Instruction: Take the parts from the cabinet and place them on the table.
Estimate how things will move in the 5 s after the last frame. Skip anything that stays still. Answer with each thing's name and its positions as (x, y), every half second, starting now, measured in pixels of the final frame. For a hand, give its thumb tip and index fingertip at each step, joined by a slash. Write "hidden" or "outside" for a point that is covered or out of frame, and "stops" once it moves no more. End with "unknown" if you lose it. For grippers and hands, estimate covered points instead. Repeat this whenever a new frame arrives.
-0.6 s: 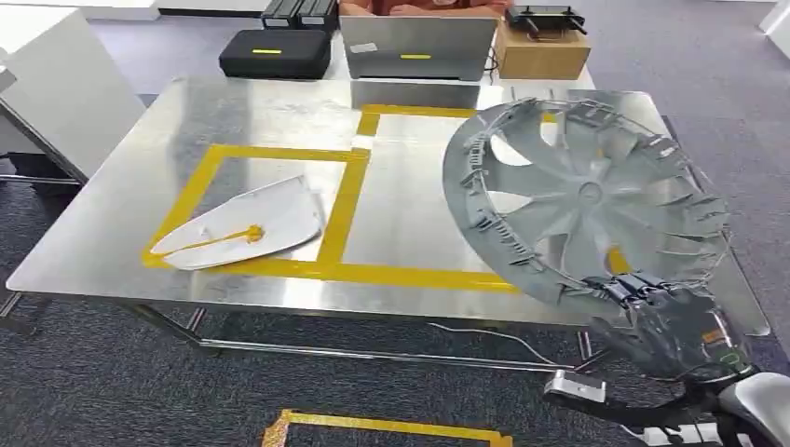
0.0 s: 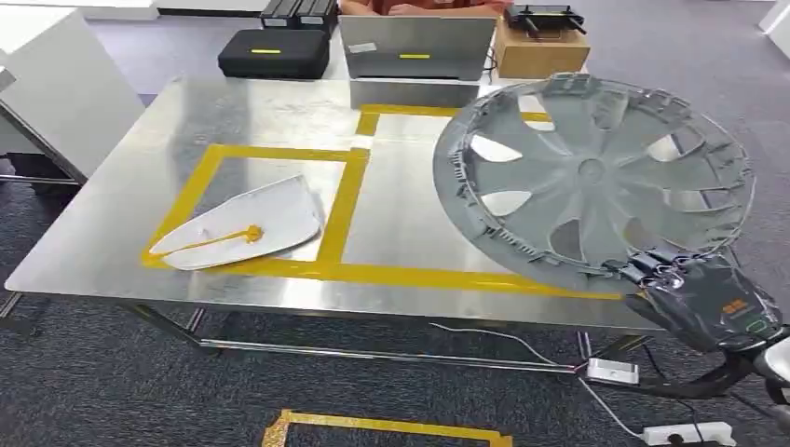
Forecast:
gray plastic hubcap: (594, 183) (600, 200) (606, 217) (613, 225) (618, 199) (589, 198) (551, 208) (519, 226) (507, 228) (509, 226) (499, 217)
right robot hand: (625, 299)/(618, 269) (626, 310)/(618, 279) (628, 321)/(617, 289) (630, 324)/(617, 290) (627, 299)/(615, 264) (597, 292)/(588, 259) (570, 294)/(559, 257) (570, 284)/(554, 238) (569, 281)/(556, 234) (556, 291)/(545, 245) (555, 299)/(546, 248)

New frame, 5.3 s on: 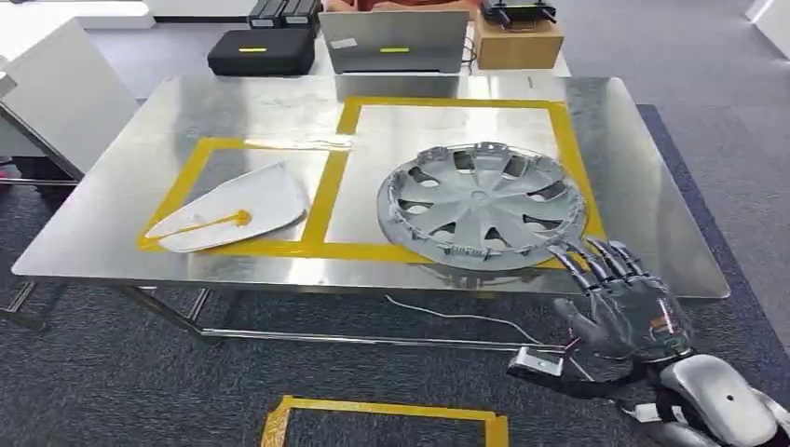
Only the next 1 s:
gray plastic hubcap: (481, 206) (499, 186) (488, 178)
right robot hand: (557, 303)/(549, 247) (562, 380)/(595, 336) outside

